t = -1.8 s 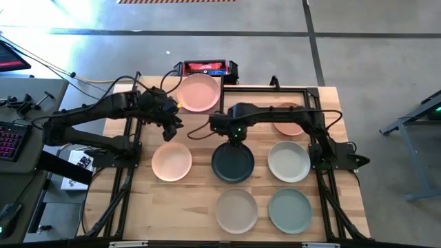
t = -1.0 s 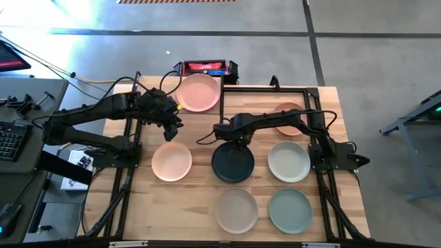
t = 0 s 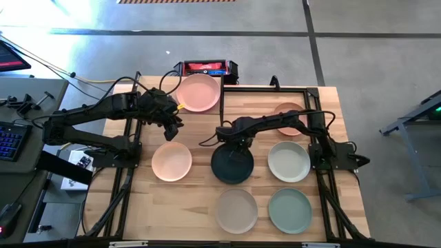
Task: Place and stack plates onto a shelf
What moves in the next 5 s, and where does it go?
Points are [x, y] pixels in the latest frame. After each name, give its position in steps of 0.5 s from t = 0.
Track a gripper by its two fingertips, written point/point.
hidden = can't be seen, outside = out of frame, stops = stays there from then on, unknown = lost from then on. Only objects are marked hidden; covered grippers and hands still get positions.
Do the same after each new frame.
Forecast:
dark teal plate: [232, 164] [235, 165] [235, 162] [234, 158] [223, 140] [223, 135] [223, 130] [223, 130] [223, 130] [222, 130] [220, 127]
robot's left gripper: [182, 121]/[183, 124] [182, 121]/[183, 124] [182, 121]/[183, 124] [182, 121]/[183, 124] [186, 117]/[189, 120] [194, 116]/[196, 119] [200, 118]/[202, 120] [203, 118]/[206, 120] [206, 120]/[208, 122] [206, 118]/[206, 118] [205, 115]/[205, 115]
robot's right gripper: [244, 149]/[244, 148] [246, 148]/[246, 148] [245, 144]/[245, 144] [245, 141]/[245, 141] [239, 124]/[239, 124] [240, 117]/[240, 117] [241, 116]/[241, 116] [241, 116]/[241, 116] [241, 116]/[241, 116] [240, 117]/[240, 117] [233, 112]/[236, 109]

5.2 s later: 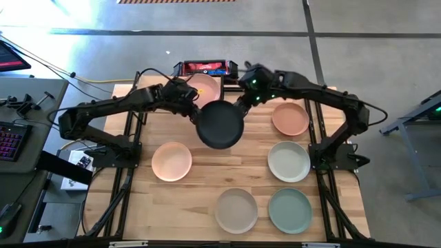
dark teal plate: [220, 125] [210, 104] [199, 90] [195, 86] [196, 87] [197, 90] [198, 92] stops
robot's left gripper: [204, 113]/[204, 113] [194, 96]/[194, 96] [179, 87]/[179, 87] [175, 86]/[175, 86] [177, 87]/[178, 87] [177, 87]/[179, 87] [178, 91]/[180, 90] [175, 90]/[177, 89] [176, 95]/[179, 95] [182, 106]/[184, 107] [184, 116]/[186, 118]
robot's right gripper: [234, 104]/[237, 101] [242, 91]/[245, 87] [245, 85]/[249, 81] [247, 83]/[250, 79] [247, 83]/[250, 79] [247, 83]/[250, 79] [247, 83]/[250, 79] [249, 85]/[252, 81] [263, 101]/[265, 97] [270, 128]/[274, 125] [268, 149]/[273, 147]

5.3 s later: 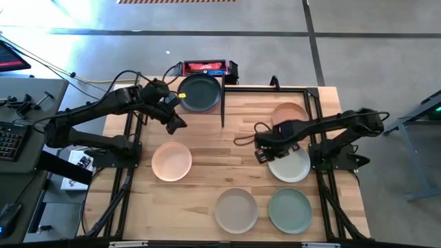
off-white plate: [289, 162] [289, 162] [289, 162] [288, 163] [280, 159] [264, 139] [254, 108] [233, 75] [213, 60] [201, 72] [198, 83]
robot's left gripper: [185, 124]/[187, 126] [186, 129]/[187, 131] [186, 129]/[187, 131] [186, 129]/[187, 132] [184, 130]/[185, 132] [184, 130]/[185, 132] [184, 127]/[186, 130] [183, 118]/[186, 120] [182, 114]/[184, 115] stops
robot's right gripper: [270, 159]/[275, 157] [267, 169]/[272, 168] [268, 171]/[273, 169] [270, 172]/[271, 172] [262, 167]/[262, 167] [252, 147]/[252, 147] [247, 121]/[247, 121] [236, 90]/[236, 90] [221, 81]/[221, 81] [214, 91]/[214, 91] [211, 100]/[211, 100]

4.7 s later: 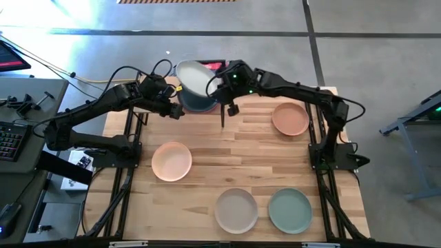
off-white plate: [198, 79] [198, 87] stops
robot's left gripper: [181, 113]/[184, 114] [182, 115]/[185, 116] [182, 116]/[185, 116] [182, 116]/[185, 116] [182, 116]/[185, 116] [182, 116]/[185, 117] [182, 116]/[185, 117] [182, 116]/[185, 117] [182, 116]/[185, 117] [183, 119]/[185, 120] [184, 124]/[186, 126]
robot's right gripper: [211, 96]/[211, 96] [213, 102]/[213, 102] [215, 101]/[215, 101] [216, 100]/[215, 99] [218, 95]/[217, 93] [220, 102]/[219, 100] [216, 105]/[214, 102] [215, 104]/[214, 101] [216, 105]/[215, 102] [231, 98]/[230, 95] [255, 113]/[255, 111]

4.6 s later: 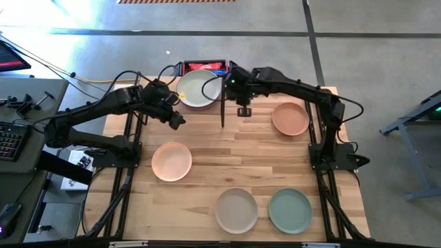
terracotta plate: [290, 119] [290, 119] [290, 119] [290, 119] [290, 119] [291, 119] [291, 119] [285, 123] [277, 128] [265, 134] [240, 145]
robot's left gripper: [183, 120]/[185, 122] [184, 125]/[186, 128] [181, 128]/[182, 131] [181, 128]/[183, 130] [183, 127]/[184, 129] [182, 125]/[184, 128] [182, 125]/[184, 128] [182, 125]/[184, 128] [183, 128]/[184, 131] [183, 138]/[183, 142] [184, 144]/[185, 147]
robot's right gripper: [237, 100]/[237, 97] [257, 118]/[258, 116] [269, 133]/[269, 132] [276, 130]/[277, 129] [275, 132]/[278, 128] [277, 133]/[280, 130] [280, 132]/[280, 131] [279, 132]/[279, 131] [269, 132]/[269, 132] [256, 149]/[256, 149] [245, 158]/[245, 158]

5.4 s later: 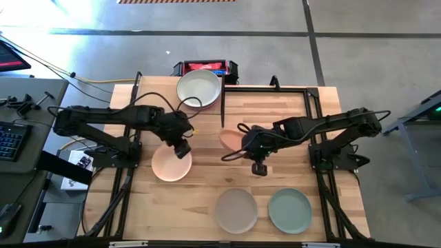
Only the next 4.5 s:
terracotta plate: [237, 144] [231, 154] [231, 161] [229, 164] [230, 163] [231, 162] [231, 160] [232, 158] stops
robot's left gripper: [187, 146]/[189, 149] [191, 150]/[196, 152] [200, 152]/[204, 152] [202, 157]/[206, 157] [207, 163]/[211, 163] [207, 165]/[211, 165] [207, 164]/[212, 164] [210, 161]/[211, 161] stops
robot's right gripper: [245, 157]/[245, 157] [247, 166]/[247, 166] [250, 172]/[250, 172] [249, 175]/[249, 175] [247, 174]/[247, 174] [249, 173]/[249, 173] [248, 172]/[248, 172] stops

